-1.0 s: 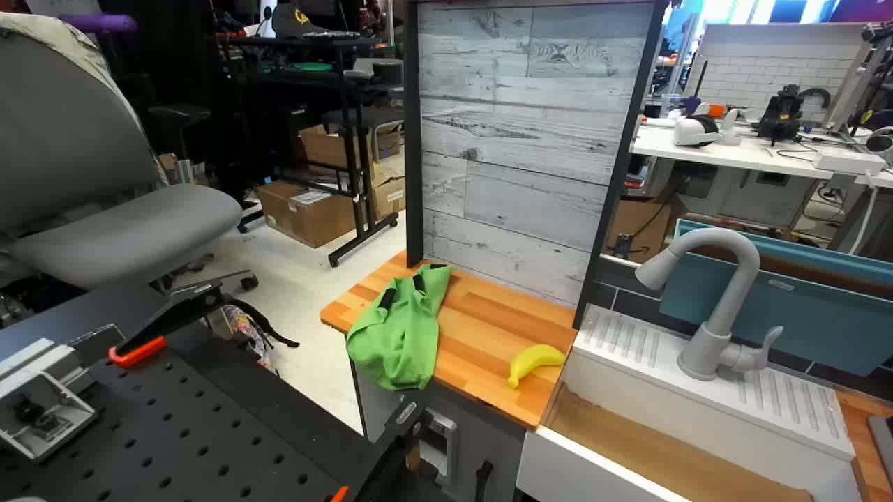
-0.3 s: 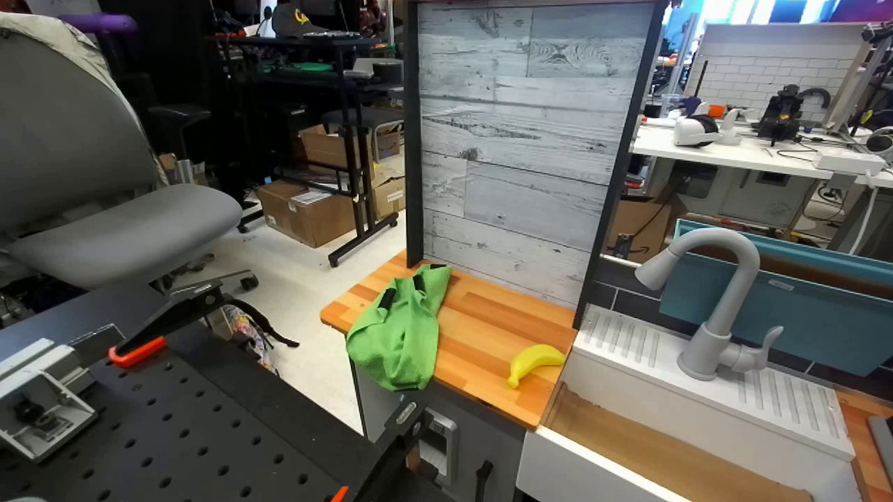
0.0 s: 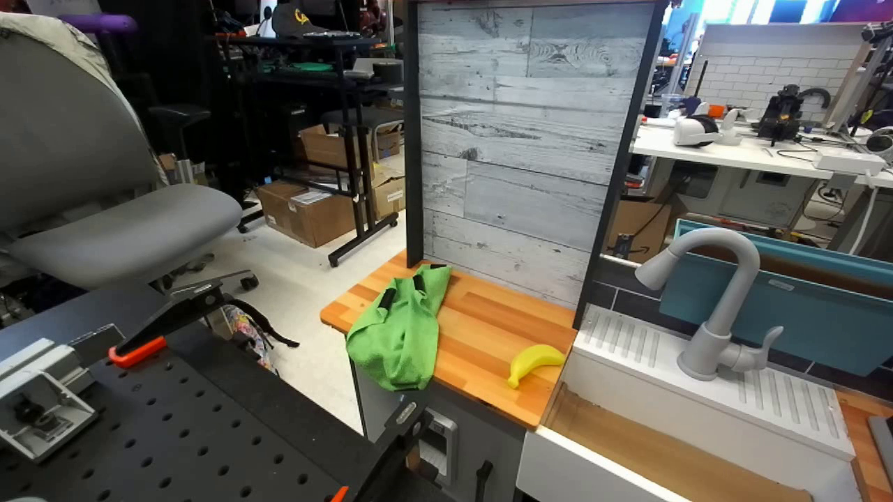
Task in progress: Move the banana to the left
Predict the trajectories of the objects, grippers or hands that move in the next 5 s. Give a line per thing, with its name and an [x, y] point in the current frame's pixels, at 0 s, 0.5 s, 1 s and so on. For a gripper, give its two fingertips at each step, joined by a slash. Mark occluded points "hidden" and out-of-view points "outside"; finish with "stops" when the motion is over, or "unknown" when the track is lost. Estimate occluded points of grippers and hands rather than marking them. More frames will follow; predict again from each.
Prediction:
yellow toy banana: [534, 361] [534, 361] [534, 361] [534, 361] [534, 361] [534, 361] [534, 361] [534, 361] [545, 365] [546, 359] [550, 332]
gripper: outside outside [561, 14]/[462, 9] [603, 167]/[516, 148] [620, 262]/[540, 234] [608, 339]/[540, 304] [579, 366]/[524, 331] [563, 381]/[523, 353] [558, 370]/[542, 359] [556, 360]/[543, 352] [558, 332]/[544, 324]

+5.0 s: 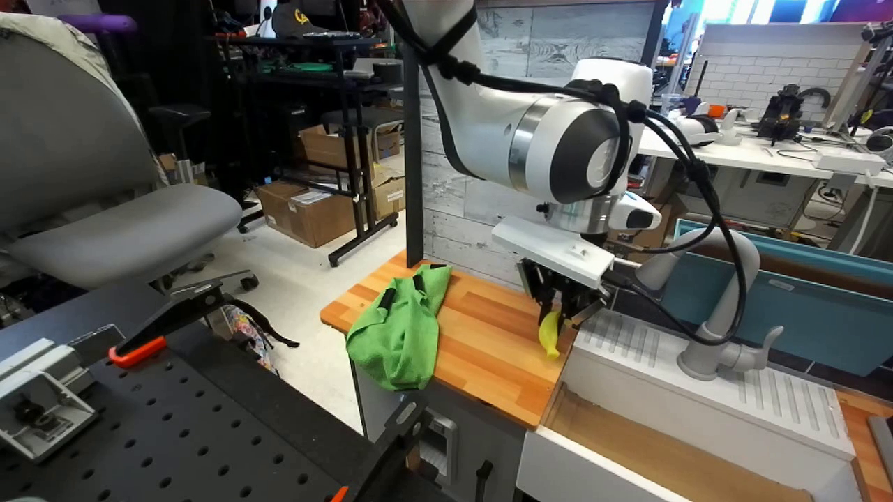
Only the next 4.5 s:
yellow toy banana: [550, 332] [528, 306] [490, 283] [460, 267] [456, 268] [463, 286] [465, 301] [465, 308] stops
gripper: [558, 332]/[544, 324] [538, 305]/[523, 298] [499, 281]/[484, 276] [467, 267]/[453, 263] [463, 267]/[450, 264] [471, 286]/[458, 283] [473, 301]/[461, 298] [473, 309]/[460, 305] [484, 308]/[447, 297] [488, 307]/[444, 294]

